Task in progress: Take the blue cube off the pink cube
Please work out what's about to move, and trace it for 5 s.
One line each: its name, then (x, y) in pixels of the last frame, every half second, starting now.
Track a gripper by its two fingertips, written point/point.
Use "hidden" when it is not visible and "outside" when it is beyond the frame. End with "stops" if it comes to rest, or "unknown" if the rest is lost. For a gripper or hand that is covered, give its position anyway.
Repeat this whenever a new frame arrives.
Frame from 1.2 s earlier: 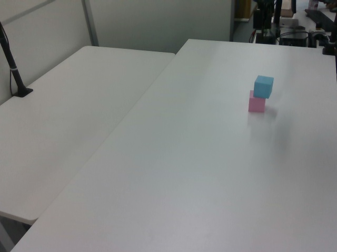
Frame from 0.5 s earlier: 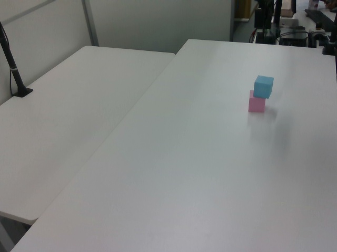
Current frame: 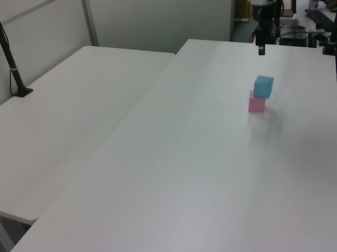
gripper: (268, 44)/(262, 55) (268, 60)/(264, 72) (264, 76)/(261, 88) (262, 82)/(261, 90) (263, 82)/(262, 88) (267, 66)/(263, 79) (263, 75)/(259, 87) (263, 78)/(260, 90) (262, 76)/(258, 88) (263, 77)/(260, 89) (262, 83)/(259, 92)

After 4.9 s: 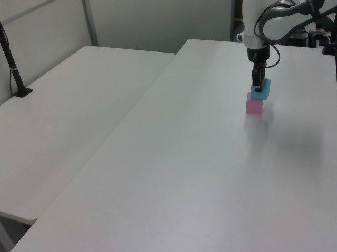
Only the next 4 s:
blue cube: (261, 89) (260, 87) (261, 88) (261, 88) (261, 88) (262, 86) (272, 59) (277, 72) (277, 74)
gripper: (262, 82)/(259, 92) (261, 86)/(260, 89) (260, 63)/(257, 72) (265, 59)/(264, 70) (262, 77)/(262, 88) (261, 84)/(262, 91) (273, 56)/(272, 62) (278, 67)/(277, 74) (276, 61)/(272, 72)

